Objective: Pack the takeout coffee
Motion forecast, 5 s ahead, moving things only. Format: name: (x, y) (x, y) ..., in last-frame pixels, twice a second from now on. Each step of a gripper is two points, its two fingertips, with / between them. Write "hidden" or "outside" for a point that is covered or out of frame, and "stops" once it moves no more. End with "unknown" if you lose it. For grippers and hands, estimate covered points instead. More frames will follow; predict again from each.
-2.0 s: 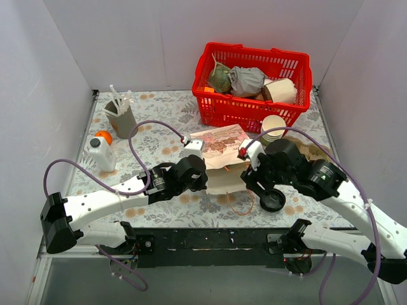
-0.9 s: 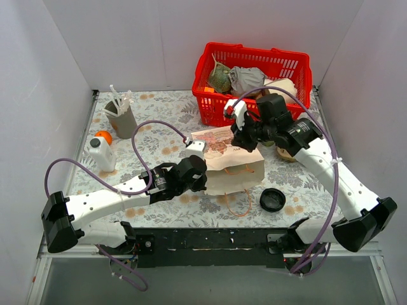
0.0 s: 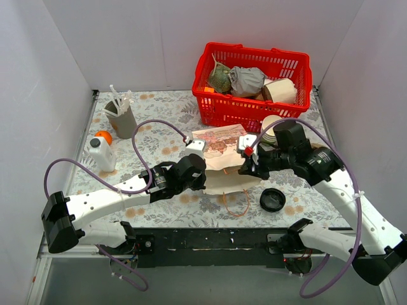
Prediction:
robot's right gripper: (238, 172)/(238, 172) (226, 156)/(226, 156) (230, 145)/(230, 145) (229, 145)/(229, 145) (234, 165)/(243, 150) (246, 188)/(253, 173) (243, 186)/(252, 180) (223, 186)/(233, 179) (229, 170)/(240, 167) (224, 162)/(238, 158) (229, 157)/(241, 155)

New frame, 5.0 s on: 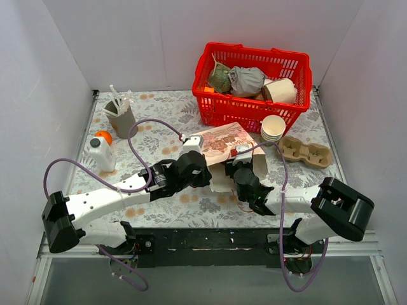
printed paper bag with orange handles: (229, 157) (229, 156) (229, 158) (229, 158) (227, 157) (225, 156) (223, 155) (222, 153) (220, 153) (217, 152) (214, 151)
robot's right gripper: (229, 157)/(241, 154) (237, 154)/(237, 154) (244, 155)/(244, 155) (231, 159)/(240, 156) (227, 158)/(238, 153) (227, 154)/(238, 150) (220, 151)/(230, 147) (225, 148)/(225, 148) (232, 147)/(232, 147) (224, 154)/(227, 153) (216, 158)/(224, 149)

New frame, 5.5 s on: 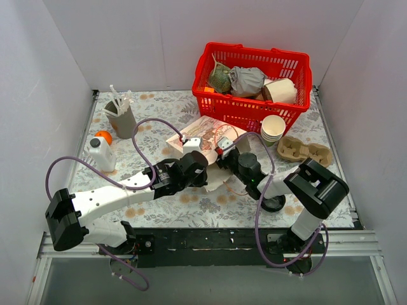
printed paper bag with orange handles: (210, 150) (206, 150) (222, 154) (224, 155) (225, 155) (225, 155) (225, 154) (219, 153) (213, 154) (215, 156) (219, 159)
green coffee cup with black lid: hidden hidden (215, 151) (217, 152) (219, 153) hidden hidden (220, 150) (220, 150) (222, 151) (224, 153)
robot's left gripper: (205, 176)/(206, 176) (205, 175)/(206, 175) (204, 168)/(205, 168) (205, 171)/(206, 171) (205, 173)/(206, 173) (206, 174)/(207, 174) (207, 175)/(208, 176) (208, 175)/(209, 175) (208, 176)/(209, 176) (208, 180)/(209, 180) (208, 183)/(209, 183)
robot's right gripper: (212, 151)/(220, 144) (212, 154)/(220, 148) (210, 167)/(215, 161) (216, 167)/(221, 160) (224, 168)/(229, 157) (228, 163)/(229, 152) (226, 158)/(228, 148) (227, 148)/(227, 148) (229, 147)/(229, 147) (224, 154)/(227, 146) (219, 166)/(221, 152)

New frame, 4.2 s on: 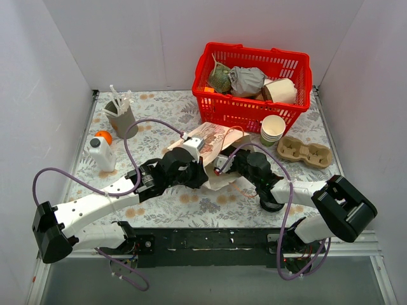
printed paper bag with orange handles: (212, 154) (217, 158) (219, 159) (217, 159) (216, 159) (214, 162) (211, 164) (209, 165) (206, 163) (207, 159) (207, 158)
green coffee cup with black lid: (220, 150) (223, 152) (223, 153) (222, 153) (221, 152) hidden hidden hidden hidden (199, 165) (198, 165)
robot's left gripper: (208, 178)/(208, 178) (209, 182)/(209, 182) (208, 183)/(209, 183) (209, 183)/(210, 183) (208, 182)/(209, 183) (203, 188)/(204, 189) (203, 194)/(204, 195) (203, 193)/(203, 194) (200, 189)/(200, 190) (189, 177)/(191, 177) (191, 168)/(191, 168)
robot's right gripper: (228, 147)/(229, 146) (221, 158)/(224, 148) (216, 168)/(221, 149) (215, 163)/(219, 150) (217, 155)/(217, 155) (217, 164)/(217, 164) (211, 160)/(211, 160) (213, 161)/(213, 161) (209, 155)/(209, 155) (208, 158)/(208, 158) (205, 163)/(205, 163)

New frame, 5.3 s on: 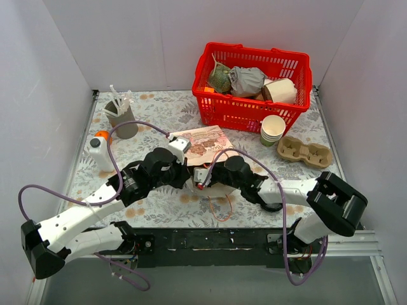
printed paper bag with orange handles: (206, 159) (208, 160) (214, 163) (220, 165) (221, 163) (213, 160) (218, 160) (220, 162) (217, 162) (214, 159) (213, 159)
robot's left gripper: (190, 175)/(190, 175) (186, 175)/(186, 175) (193, 175)/(194, 175) (195, 173)/(196, 174) (198, 174)/(198, 174) (196, 175)/(196, 175) (196, 173)/(197, 174) (199, 171)/(199, 171) (196, 175)/(197, 176) (200, 180)/(201, 180) (202, 182)/(202, 182)
robot's right gripper: (200, 163)/(200, 163) (204, 161)/(204, 161) (216, 164)/(216, 164) (224, 165)/(224, 165) (227, 165)/(227, 165) (221, 161)/(221, 161) (225, 162)/(225, 162) (223, 164)/(223, 164) (223, 161)/(223, 161) (224, 156)/(222, 147) (223, 144)/(223, 136)

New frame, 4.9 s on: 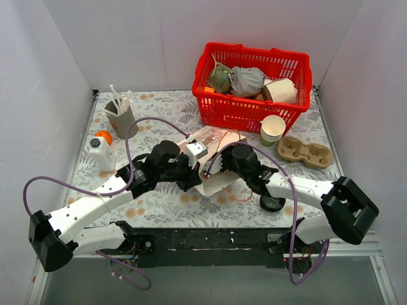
printed paper bag with orange handles: (214, 159) (212, 159) (210, 159) (206, 160) (204, 158) (197, 157) (192, 155) (181, 152) (177, 151) stops
green coffee cup with black lid: hidden (217, 152) (215, 152) (211, 152) (208, 152) (201, 154) (194, 151) (186, 149) (183, 147) stops
robot's left gripper: (202, 181)/(202, 182) (202, 182)/(203, 182) (202, 181)/(203, 182) (202, 179)/(203, 180) (206, 174)/(206, 175) (200, 171)/(201, 171) (196, 165)/(196, 165) (183, 161)/(184, 160) (163, 165)/(181, 155) (151, 163)/(171, 153) (129, 148)/(152, 138)
robot's right gripper: (224, 146)/(224, 138) (216, 146)/(218, 137) (211, 153)/(214, 143) (206, 145)/(211, 136) (202, 147)/(207, 138) (198, 148)/(202, 138) (188, 129)/(200, 109) (213, 118)/(236, 103) (228, 132)/(251, 120) (234, 133)/(257, 122) (240, 133)/(264, 125)

